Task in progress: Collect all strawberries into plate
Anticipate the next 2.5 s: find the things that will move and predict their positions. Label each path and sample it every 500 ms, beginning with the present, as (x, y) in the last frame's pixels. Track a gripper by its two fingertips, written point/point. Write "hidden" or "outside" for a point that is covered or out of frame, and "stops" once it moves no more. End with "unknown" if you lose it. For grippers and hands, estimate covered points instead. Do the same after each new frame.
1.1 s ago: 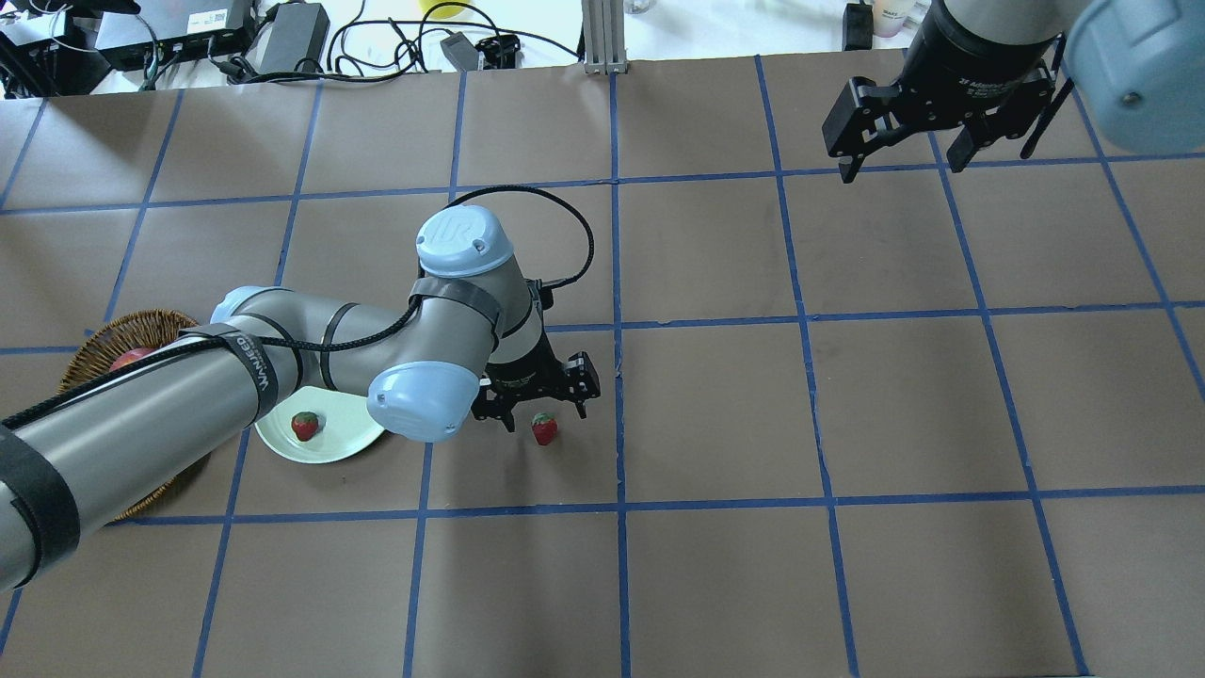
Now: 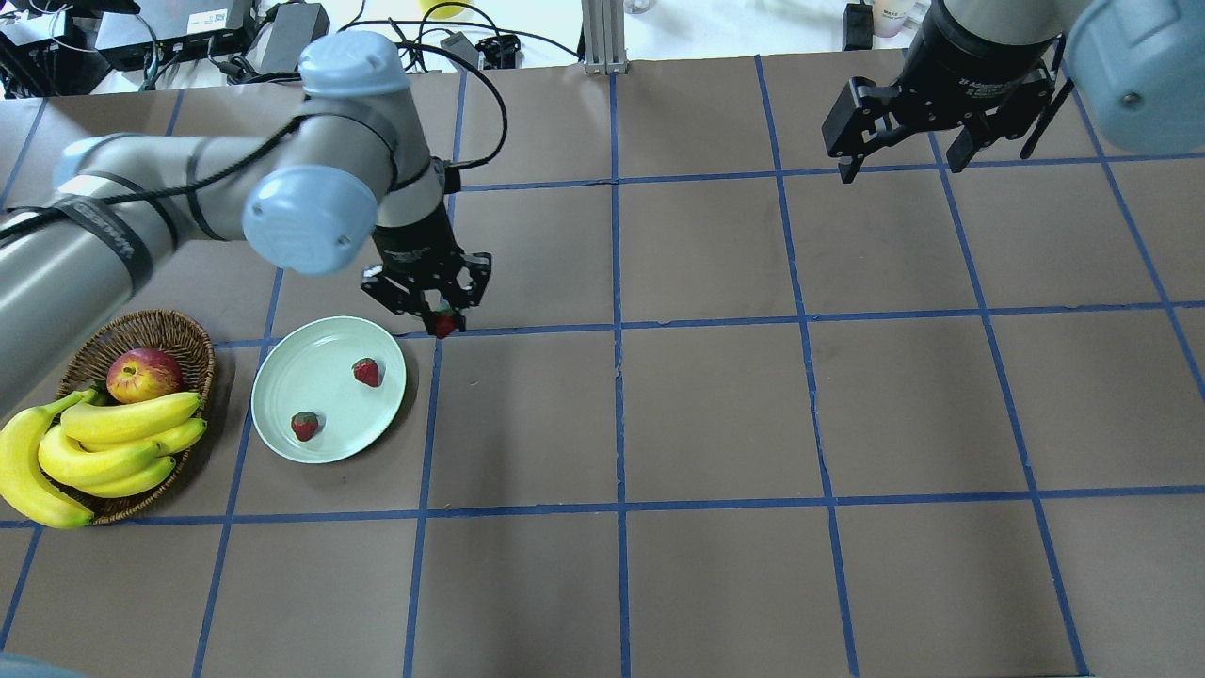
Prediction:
red strawberry: (442, 322) (355, 317) (336, 341) (345, 389) (350, 416) (350, 416)
robot's left gripper: (441, 333)/(466, 330) (335, 326)/(360, 324) (310, 352)/(335, 351) (281, 322)/(344, 318) (262, 241)/(342, 232) (245, 198)/(340, 190)

